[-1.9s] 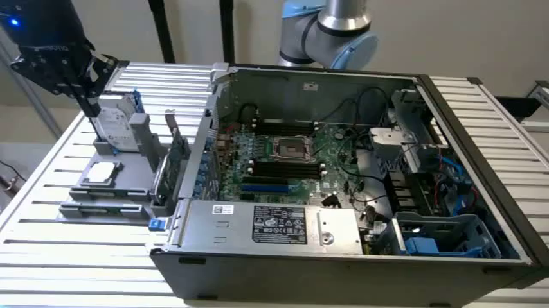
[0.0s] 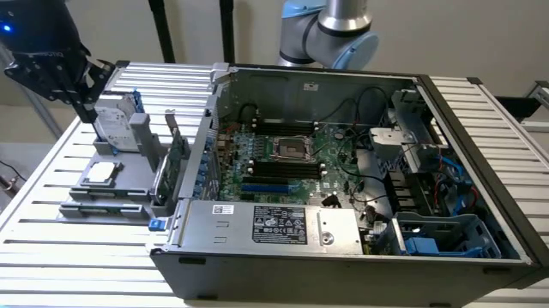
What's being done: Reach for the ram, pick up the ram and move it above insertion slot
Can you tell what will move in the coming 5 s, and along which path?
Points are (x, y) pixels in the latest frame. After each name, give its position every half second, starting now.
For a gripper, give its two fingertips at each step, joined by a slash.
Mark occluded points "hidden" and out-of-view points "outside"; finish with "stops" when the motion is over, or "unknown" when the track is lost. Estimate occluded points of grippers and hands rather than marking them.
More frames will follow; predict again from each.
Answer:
gripper: (93, 119)/(93, 119) (89, 128)/(89, 128) (86, 135)/(86, 135) (85, 140)/(84, 140) stops

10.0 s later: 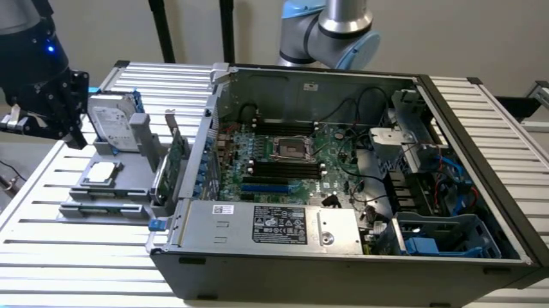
gripper: (80, 148)/(80, 148) (79, 148)/(79, 148) (79, 148)/(79, 148) (79, 147)/(78, 149) (84, 142)/(74, 155) (87, 145)/(75, 160) (89, 149)/(77, 165) (91, 154)/(80, 169) (93, 158)/(82, 174) (95, 163)/(84, 180) (96, 168)/(85, 185)

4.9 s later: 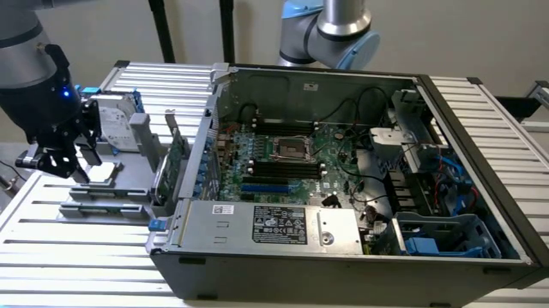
gripper: (96, 168)/(85, 184) (97, 172)/(86, 189) (99, 177)/(89, 193) (101, 180)/(91, 197) (103, 184)/(93, 200) (104, 187)/(95, 203) (106, 190)/(97, 206) (106, 192)/(98, 208) (106, 194)/(98, 210) (107, 197)/(99, 213) (107, 199)/(99, 215)

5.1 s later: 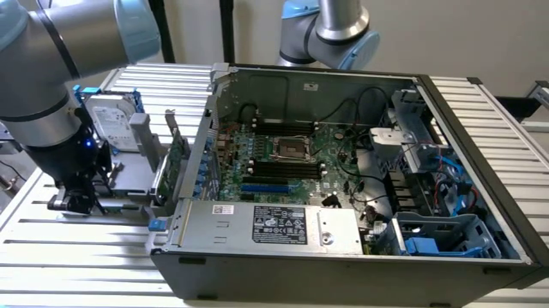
gripper: (107, 200)/(100, 216) (108, 202)/(101, 218) (109, 203)/(102, 219) (110, 203)/(103, 220) (110, 204)/(103, 220) (110, 205)/(104, 219) (108, 210)/(106, 214) stops

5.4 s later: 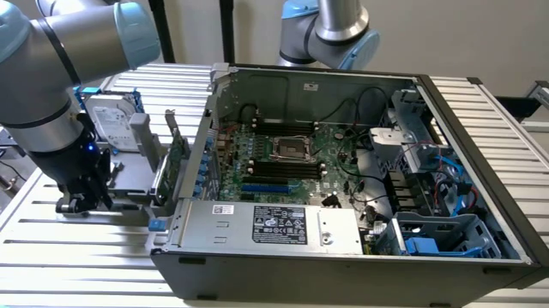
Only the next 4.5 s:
green RAM stick: (102, 207) (99, 203) (95, 198) (91, 192) (87, 185) (88, 179) (90, 170) (93, 158) (98, 149) (106, 139)
gripper: (106, 209)/(105, 210) (104, 205)/(103, 207) (101, 201)/(100, 202) (96, 193)/(95, 195) (92, 186)/(91, 188) (92, 180)/(91, 182) (96, 171)/(95, 173) (100, 161)/(99, 163) (106, 150)/(105, 152) (114, 141)/(113, 143)

